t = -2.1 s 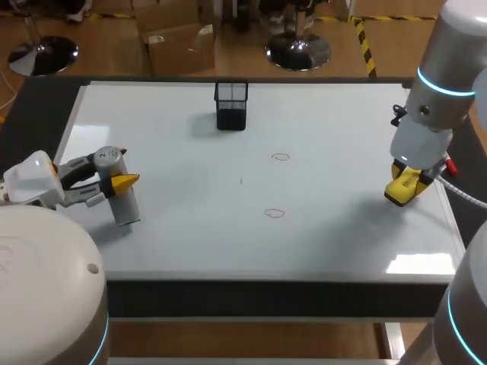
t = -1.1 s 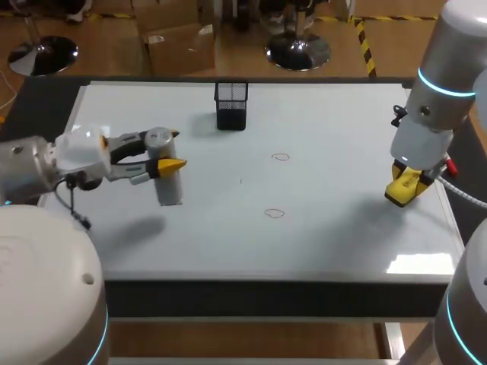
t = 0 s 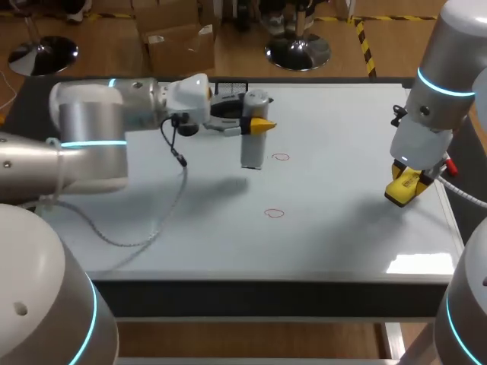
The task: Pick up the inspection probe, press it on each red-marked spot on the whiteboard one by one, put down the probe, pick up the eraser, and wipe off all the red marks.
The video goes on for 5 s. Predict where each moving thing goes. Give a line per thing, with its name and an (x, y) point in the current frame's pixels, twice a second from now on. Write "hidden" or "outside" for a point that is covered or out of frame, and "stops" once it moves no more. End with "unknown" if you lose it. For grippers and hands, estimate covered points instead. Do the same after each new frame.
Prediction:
grey inspection probe: (255, 130) (266, 129) (277, 128) (288, 127) (287, 128) (286, 128) (283, 127) (275, 123) (254, 125) (249, 103) (258, 72)
robot's left gripper: (268, 110) (290, 107) (299, 108) (301, 109) (299, 111) (299, 112) (298, 111) (287, 106) (266, 108) (261, 86) (269, 54)

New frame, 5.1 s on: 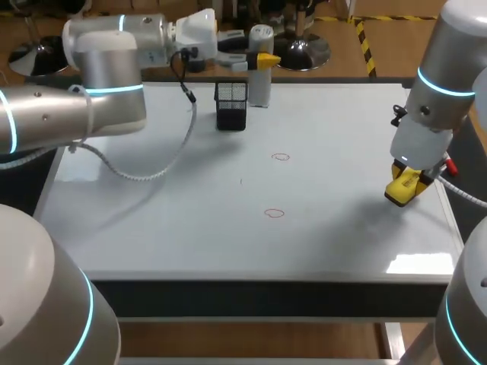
grey inspection probe: (260, 66) (275, 51) (281, 49) (280, 48) (280, 48) (280, 48) (280, 48) hidden hidden hidden hidden
yellow whiteboard eraser: (407, 184) (407, 184) (407, 184) (407, 184) (382, 162) (338, 143) (299, 140) (283, 143) (272, 147) (270, 150) (281, 152)
robot's left gripper: (272, 47) (287, 30) (292, 28) stops
robot's right gripper: (409, 184) (409, 184) (409, 184) (409, 184) (387, 162) (341, 140) (298, 138) (280, 143) (269, 145) (267, 150) (278, 152)

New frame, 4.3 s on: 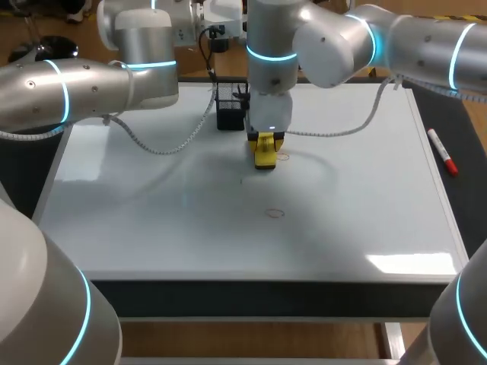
grey inspection probe: hidden hidden (280, 48) (280, 48) (280, 48) (280, 48) (280, 48) (280, 48) (280, 48) (284, 53) (288, 73)
yellow whiteboard eraser: (266, 149) (277, 151) (288, 154) (308, 153) (330, 151) (361, 151) (380, 160) stops
robot's left gripper: (292, 27) (292, 27) (292, 27) (292, 27) (292, 27) (292, 27) (292, 27) (292, 27) (292, 27) (297, 30) (302, 50)
robot's right gripper: (266, 148) (273, 151) (289, 154) (302, 156) (331, 150) (362, 150) (382, 158) stops

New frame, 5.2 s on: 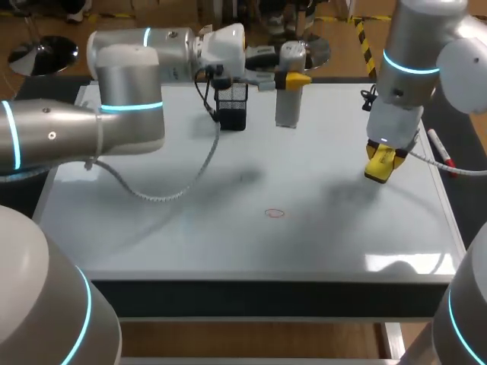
grey inspection probe: (290, 84) (284, 114) (279, 144) (276, 165) (278, 173) (279, 177) (277, 177) (267, 166) (241, 151) (211, 139) (186, 128)
robot's left gripper: (304, 65) (297, 108) (289, 133) (291, 145) (293, 155) (292, 158) (291, 159) (283, 149) (253, 132) (221, 119) (195, 109)

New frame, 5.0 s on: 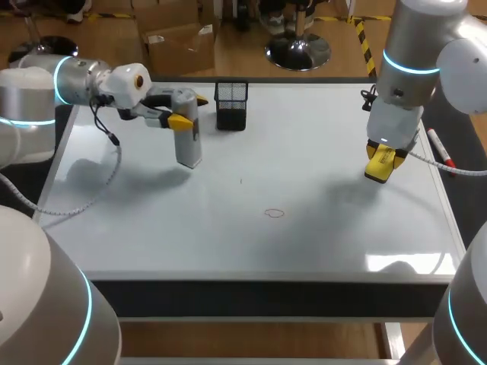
grey inspection probe: (186, 128) (175, 119) (167, 114) stops
yellow whiteboard eraser: (383, 161) (383, 161) (383, 161) (366, 165) (317, 177) (286, 191) (267, 203) (262, 208) (268, 210) (280, 209) (293, 207)
robot's left gripper: (195, 109) (180, 96) (174, 95) stops
robot's right gripper: (385, 160) (385, 160) (385, 160) (375, 162) (318, 176) (282, 189) (269, 204) (261, 207) (267, 209) (280, 209) (297, 208)

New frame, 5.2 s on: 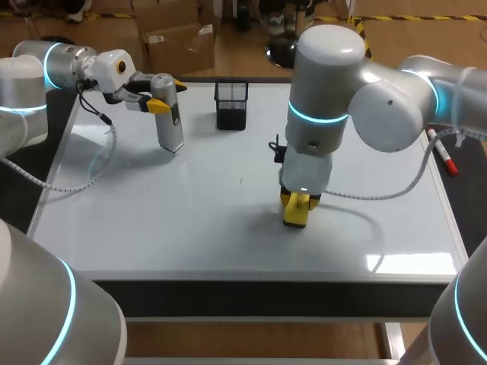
yellow whiteboard eraser: (298, 205) (314, 177) (323, 160) (320, 158) (310, 141) (300, 123) (291, 113) (287, 114) stops
robot's right gripper: (300, 205) (314, 178) (324, 159) (322, 158) (318, 134) (305, 117) (292, 109) (288, 112) (289, 112) (299, 108) (323, 91)

